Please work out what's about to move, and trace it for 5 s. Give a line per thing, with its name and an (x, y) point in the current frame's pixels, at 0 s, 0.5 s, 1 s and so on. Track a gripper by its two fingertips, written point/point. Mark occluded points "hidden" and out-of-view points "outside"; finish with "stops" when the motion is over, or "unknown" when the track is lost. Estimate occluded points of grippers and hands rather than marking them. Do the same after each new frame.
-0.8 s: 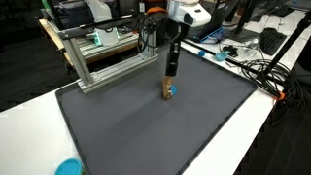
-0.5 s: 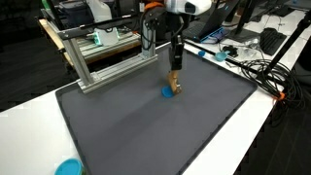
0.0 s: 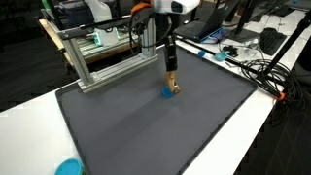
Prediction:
wooden roller: (172, 82) (167, 86) (168, 86) (168, 86) (169, 86) (170, 86) (171, 85) (172, 84) (178, 82) (188, 69) (187, 55)
gripper: (170, 63)/(169, 56) (165, 69)/(163, 62) (167, 68)/(165, 62) (168, 68)/(166, 62) (169, 69)/(167, 62) (170, 69)/(168, 62) (171, 68)/(168, 62) (172, 68)/(169, 61) (176, 67)/(172, 61) (188, 56)/(184, 50) (197, 14)/(196, 11)

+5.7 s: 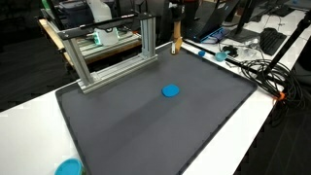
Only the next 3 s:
wooden roller: (177, 40) (165, 38) (153, 36) (142, 33) (137, 29) (136, 32) (136, 36)
gripper: (176, 14)/(180, 11) (165, 6)/(172, 4) outside (136, 7)/(145, 5) (131, 2)/(140, 2) (128, 5)/(136, 3) (128, 9)/(135, 7)

